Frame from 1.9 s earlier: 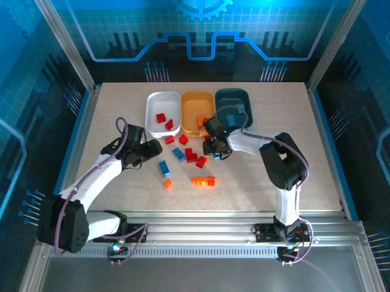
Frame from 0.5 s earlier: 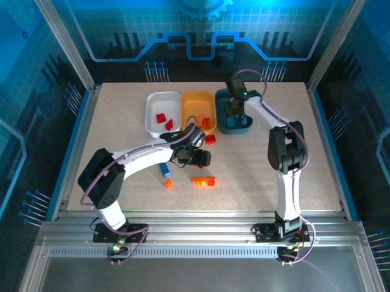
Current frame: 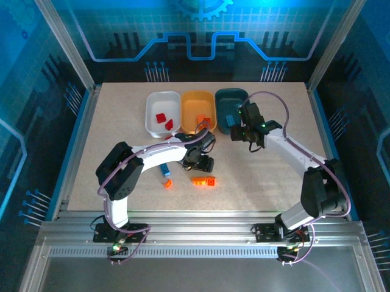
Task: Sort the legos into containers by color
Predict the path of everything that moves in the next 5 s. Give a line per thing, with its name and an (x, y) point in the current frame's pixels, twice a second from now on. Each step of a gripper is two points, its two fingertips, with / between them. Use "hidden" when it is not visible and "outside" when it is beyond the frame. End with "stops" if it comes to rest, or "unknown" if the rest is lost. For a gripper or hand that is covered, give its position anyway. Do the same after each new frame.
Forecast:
red lego brick: hidden hidden hidden hidden (185, 111) (174, 114) (169, 115) stops
robot's left gripper: (193, 166)/(207, 169) (197, 163)/(209, 166) (204, 163)/(210, 164) (208, 132)/(214, 133) (190, 111)/(196, 110) (164, 112)/(170, 111) (154, 114)/(172, 109) (129, 154)/(146, 141) (128, 157)/(143, 143) (129, 154)/(143, 140) (152, 159)/(165, 146)
robot's right gripper: (235, 133)/(249, 132) (242, 142)/(256, 141) (247, 150)/(261, 150) (240, 159)/(252, 160) (240, 161)/(252, 162) (240, 162)/(252, 163) (214, 168)/(227, 163) (162, 193)/(174, 180) (163, 188)/(168, 183) (176, 164)/(181, 160) (195, 122)/(201, 121)

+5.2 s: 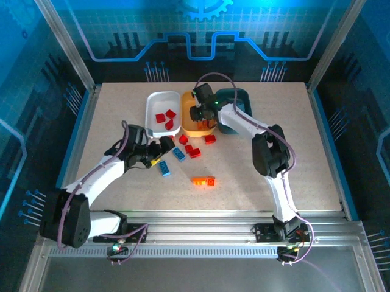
small orange lego brick: (200, 124) (199, 123) (191, 122) (191, 122) (191, 122) (191, 122) (190, 122) (190, 122) (190, 122) (190, 122) hidden
long orange lego brick: (199, 181) (199, 181) (199, 181) hidden hidden (200, 176) hidden (196, 124) (194, 124) (194, 124) hidden
long blue lego brick: (165, 169) (165, 169) (165, 169) (165, 169) (165, 169) (165, 169) (165, 169) (165, 169) (165, 169) (175, 163) (203, 135)
robot's left gripper: (160, 158)/(173, 146) (162, 151)/(176, 140) (165, 155)/(181, 146) (159, 155)/(176, 146) (154, 154)/(170, 144) (151, 156)/(168, 146) (150, 165)/(167, 155) (153, 171)/(169, 163) (159, 167)/(169, 165) (172, 165)/(175, 165) (207, 131)/(211, 131)
robot's right gripper: (194, 115)/(200, 114) (193, 116)/(203, 114) (201, 121)/(213, 118) (192, 172)/(204, 162) (195, 185)/(202, 174) (194, 174)/(196, 171) (196, 114)/(200, 113) (190, 116)/(201, 112) (206, 121)/(219, 117) (235, 146)/(248, 144) (250, 155)/(263, 156)

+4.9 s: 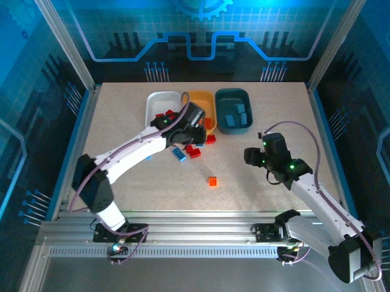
square orange lego brick: (213, 181) (213, 181) (213, 181) (213, 181) hidden hidden hidden hidden hidden (199, 119) (192, 111)
long blue lego brick: (199, 138) (223, 125) (232, 120) (235, 123) (236, 123) (236, 123) (236, 123) (236, 123) (236, 123) hidden (236, 123)
robot's left gripper: (198, 137)/(202, 137) (233, 117)/(237, 117) (231, 112)/(236, 112) (227, 107)/(241, 107) (164, 125)/(181, 117) (151, 157)/(168, 148) (148, 162)/(164, 153) (141, 166)/(157, 155) (138, 168)/(154, 155) (142, 172)/(157, 159) (142, 178)/(157, 165)
robot's right gripper: (248, 152)/(262, 153) (257, 157)/(270, 160) (254, 158)/(267, 160) (243, 162)/(257, 162) (213, 182)/(228, 177) (208, 180)/(219, 178) (204, 177)/(210, 176) (172, 132)/(178, 131) (176, 118)/(182, 117) (190, 113)/(201, 112) (192, 135)/(206, 131)

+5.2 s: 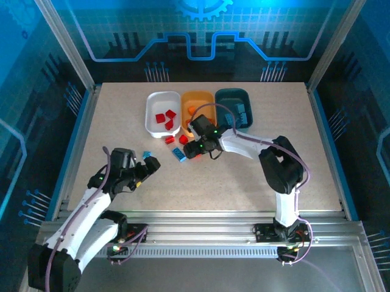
red lego brick: (195, 153) hidden hidden (170, 126) hidden (168, 123) stops
robot's left gripper: (143, 178)/(158, 166) (147, 177)/(163, 166) (141, 170)/(157, 158) (139, 166)/(154, 153) (140, 169)/(154, 156) (151, 175)/(164, 164) (158, 174)/(171, 164) (157, 173)/(170, 163) (156, 174)/(170, 164) (152, 175)/(167, 165) (142, 167)/(155, 154)
robot's right gripper: (189, 152)/(203, 146) (192, 154)/(202, 150) (183, 141)/(191, 137) (166, 123)/(174, 118) (165, 124)/(177, 116) (193, 141)/(208, 134) (201, 150)/(217, 144) (204, 145)/(219, 141) (205, 142)/(215, 139) (206, 146)/(215, 144) (169, 122)/(178, 118)

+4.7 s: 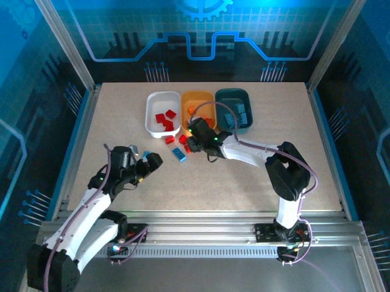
robot's left gripper: (146, 172)/(160, 161) (143, 165)/(155, 152) (144, 160)/(158, 148) (152, 155)/(167, 145) (149, 156)/(165, 145) (148, 158)/(164, 147) (148, 159)/(164, 149) (148, 159)/(165, 149) (144, 158)/(160, 148) (139, 163)/(153, 151) (139, 163)/(153, 151)
robot's right gripper: (192, 142)/(201, 138) (164, 122)/(175, 117) (168, 120)/(182, 113) (191, 143)/(205, 138) (186, 146)/(198, 142) (184, 149)/(196, 144) (195, 150)/(206, 146) (184, 147)/(195, 143) (185, 148)/(190, 146) (166, 120)/(172, 117) (162, 122)/(174, 116)

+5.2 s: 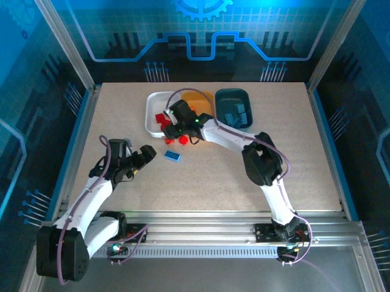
long blue lego brick: (172, 156) hidden hidden (208, 121) (232, 122) hidden (230, 120) stops
robot's left gripper: (138, 165)/(153, 153) (134, 170)/(148, 156) (134, 172)/(148, 158) (135, 164)/(152, 154) (136, 163)/(153, 155) (140, 154)/(154, 151) (142, 155)/(154, 152) (142, 155)/(153, 153) (147, 156)/(154, 155) (154, 156)/(160, 155) (210, 121)/(216, 121)
robot's right gripper: (168, 132)/(179, 124) (166, 161)/(176, 149) (174, 158)/(177, 154) (213, 117)/(218, 115) (224, 112)/(236, 110) (227, 117)/(240, 117) (230, 123)/(244, 123) (229, 130)/(243, 130) (225, 136)/(238, 134) (225, 136)/(239, 134) (247, 145)/(260, 149)

